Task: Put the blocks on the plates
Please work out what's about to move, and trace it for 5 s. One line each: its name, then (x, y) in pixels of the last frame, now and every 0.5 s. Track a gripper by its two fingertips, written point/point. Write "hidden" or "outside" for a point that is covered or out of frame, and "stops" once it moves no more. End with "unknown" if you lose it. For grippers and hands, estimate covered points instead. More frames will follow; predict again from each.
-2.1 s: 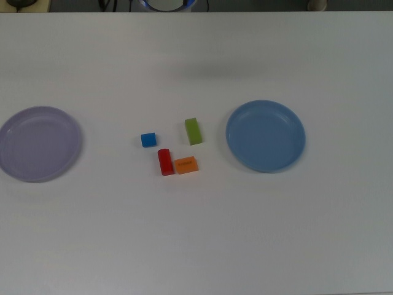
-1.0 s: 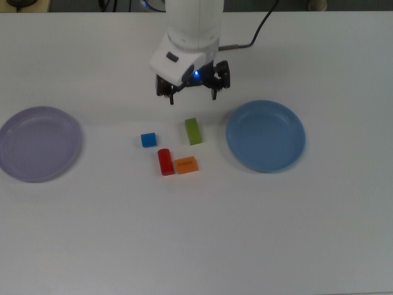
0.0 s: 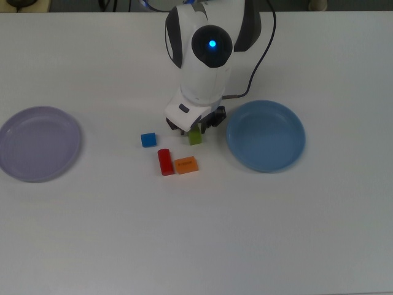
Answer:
green block: (193, 132) (194, 133) (238, 126) (273, 121) (282, 124) stops
orange block: (186, 165) (186, 165) (186, 165) (186, 165) (186, 165) (186, 165) (186, 165) (180, 163) (175, 161) (196, 165) (243, 149)
red cylinder: (166, 162) (166, 162) (166, 162) (166, 162) (166, 162) (166, 162) (166, 162) (158, 162) (130, 162) (90, 160) (85, 163)
gripper: (183, 132)/(203, 131) (186, 133)/(198, 132) (231, 126)/(244, 124) (268, 117)/(279, 115) (273, 124)/(288, 120) (243, 133)/(278, 131) (206, 134)/(234, 155) (182, 139)/(196, 165) (169, 160)/(174, 172) (184, 161)/(192, 170) (241, 149)/(254, 152)

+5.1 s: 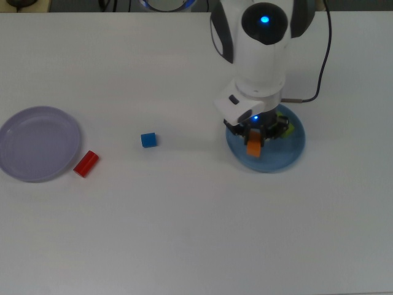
orange block: (254, 145) (264, 130) stops
blue cube: (149, 140) (149, 140) (149, 140) (149, 140) (149, 140) (149, 140) (149, 140) (147, 140) (103, 135) (53, 131) (27, 139)
gripper: (248, 142)/(261, 144) (257, 128)/(269, 124) (258, 132)/(273, 126) (239, 133)/(272, 124) (186, 136)/(221, 132) (133, 127)/(169, 124) (130, 131)/(159, 129) (137, 139)/(154, 138) (112, 139)/(127, 138) (26, 125)/(43, 127) (29, 136)/(42, 143)

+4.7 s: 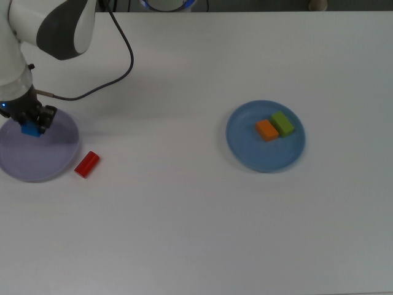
blue cube: (31, 129) (25, 146) (27, 152) (27, 152) (26, 152) (26, 152) (26, 152) (26, 152) (23, 155) (10, 155) (6, 155)
red cylinder: (87, 165) (85, 163) (82, 161) (84, 162) (83, 168) (75, 178) (75, 178) (77, 177) (81, 181) (82, 183) (61, 163)
gripper: (28, 126)/(44, 130) (26, 141)/(37, 149) (29, 139)/(47, 157) (57, 142)/(79, 160) (90, 156)/(112, 170) (89, 163)/(105, 174) (58, 166)/(95, 175) (40, 169)/(79, 167) (76, 177)/(99, 173) (77, 177)/(91, 175) (62, 162)/(77, 161)

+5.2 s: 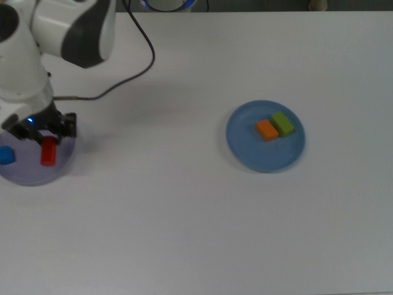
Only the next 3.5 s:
red cylinder: (48, 151) (35, 132) (49, 134) (47, 133) stops
gripper: (44, 143)/(59, 142) (32, 124)/(46, 123) (35, 126)/(59, 128) (83, 121)/(122, 127) (133, 55)/(179, 59) (140, 31)/(187, 34) (132, 33)/(180, 38) (128, 40)/(175, 46)

